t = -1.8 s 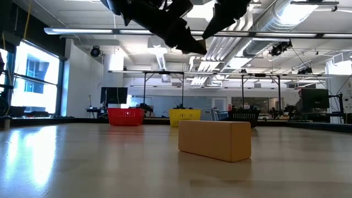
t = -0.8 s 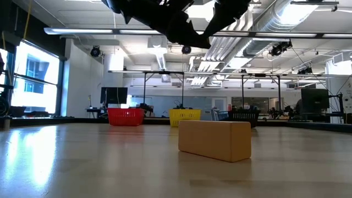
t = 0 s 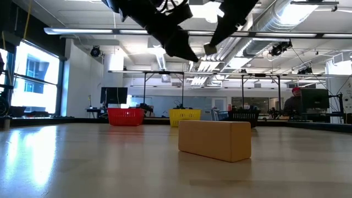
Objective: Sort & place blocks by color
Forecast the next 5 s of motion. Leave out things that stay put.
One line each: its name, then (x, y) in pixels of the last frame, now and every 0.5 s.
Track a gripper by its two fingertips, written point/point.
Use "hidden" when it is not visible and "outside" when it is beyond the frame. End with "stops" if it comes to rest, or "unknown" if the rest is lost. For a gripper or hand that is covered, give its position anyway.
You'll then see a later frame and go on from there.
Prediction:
small yellow-green block: (210, 49) (223, 68) (234, 100) hidden hidden hidden hidden hidden hidden hidden hidden
robot's left gripper: (194, 56)/(197, 60) (181, 68)/(183, 74) (166, 77)/(165, 82) (133, 87)/(129, 89) (99, 87)/(85, 83) (72, 77)/(25, 76) (38, 53)/outside (24, 95)/outside (17, 142)/outside (16, 155)/outside (23, 163)/outside
robot's right gripper: (210, 46)/(211, 46) (222, 65)/(225, 65) (231, 96)/(234, 95) (233, 103)/(237, 102) (232, 103)/(237, 102) (220, 95)/(225, 94) (207, 82)/(213, 82) (207, 82)/(212, 82) (207, 82)/(212, 82) (208, 83)/(214, 83) (210, 84)/(215, 83)

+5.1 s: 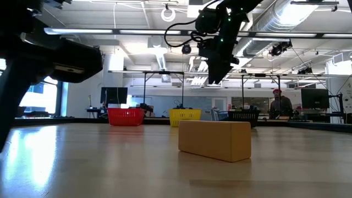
small pale block: hidden hidden hidden (160, 91) (179, 84) (178, 83) (177, 84) (179, 89) hidden hidden hidden
robot's left gripper: (31, 161)/outside (103, 106)/(90, 111) (132, 96)/(124, 100) (162, 95)/(157, 98) (179, 86)/(176, 90) (178, 85)/(176, 89) (177, 84)/(175, 88) (179, 90)/(179, 92) (179, 90)/(179, 92) (175, 87)/(177, 92) (171, 86)/(173, 92)
robot's right gripper: (211, 84)/(215, 84) (217, 81)/(221, 82) (222, 72)/(226, 73) (234, 64)/(239, 65) (227, 63)/(235, 64) (209, 43)/(216, 43) (204, 27)/(212, 28) (215, 48)/(223, 48) (225, 76)/(232, 76) (225, 81)/(231, 79) (211, 80)/(218, 82)

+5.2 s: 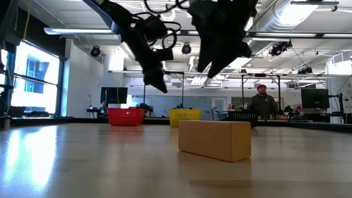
orange rectangular block: (215, 141) (215, 141) (215, 141) (215, 141) (215, 141) (215, 141) (214, 141) (215, 139) (207, 102) (193, 41) (181, 30)
robot's left gripper: (164, 85)/(165, 90) (149, 70)/(150, 71) (146, 51)/(148, 51) (146, 52)/(148, 51) (143, 54)/(147, 53) (135, 59)/(140, 58) (136, 59)/(140, 58) (136, 59)/(140, 58) (139, 58)/(141, 57) (149, 46)/(144, 42) (153, 35)/(144, 29)
robot's right gripper: (201, 73)/(209, 77) (165, 19)/(175, 36) (161, 6)/(175, 24) (176, 42)/(193, 56) (197, 54)/(215, 67) (195, 95)/(214, 103) (196, 126)/(215, 129) (217, 158)/(232, 156) (202, 125)/(214, 126) (185, 52)/(194, 56) (179, 11)/(186, 16)

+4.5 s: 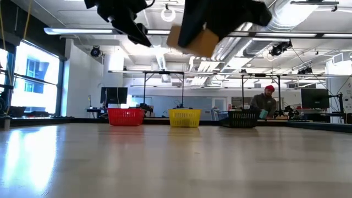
orange rectangular block: (193, 41) (181, 30) (168, 19) (156, 8) (154, 7) (145, 45) (132, 67) (131, 91) (129, 103) hidden hidden
robot's left gripper: (149, 46)/(144, 42) (153, 35)/(144, 29) (159, 16)/(146, 8) (160, 11)/(146, 1) (156, 10)/(149, 6) (148, 43)/(144, 43) (130, 61)/(131, 63) (127, 86)/(129, 87) (126, 93)/(130, 94) (135, 74)/(139, 73) (146, 37)/(145, 30)
robot's right gripper: (185, 52)/(194, 56) (179, 11)/(186, 16) (156, 11)/(162, 15) (149, 10)/(155, 14) (146, 9)/(153, 14) (150, 15)/(162, 20) (168, 30)/(179, 32) (169, 31)/(181, 33) (170, 31)/(182, 34) (171, 33)/(183, 35) (179, 47)/(190, 48)

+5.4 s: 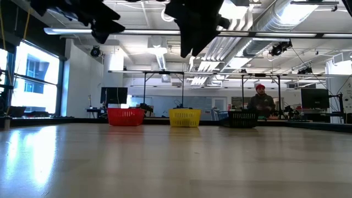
robot's left gripper: (127, 31)/(123, 22) (98, 28)/(92, 19) (86, 38)/(78, 29) (88, 52)/(80, 46) (86, 58)/(78, 53) stops
robot's right gripper: (184, 56)/(193, 55) (186, 59)/(194, 56) (194, 66)/(200, 62) (212, 71)/(215, 66) (229, 61)/(231, 57) (239, 56)/(241, 60) (260, 43)/(259, 52) (270, 46)/(268, 54) (271, 56)/(271, 63) stops

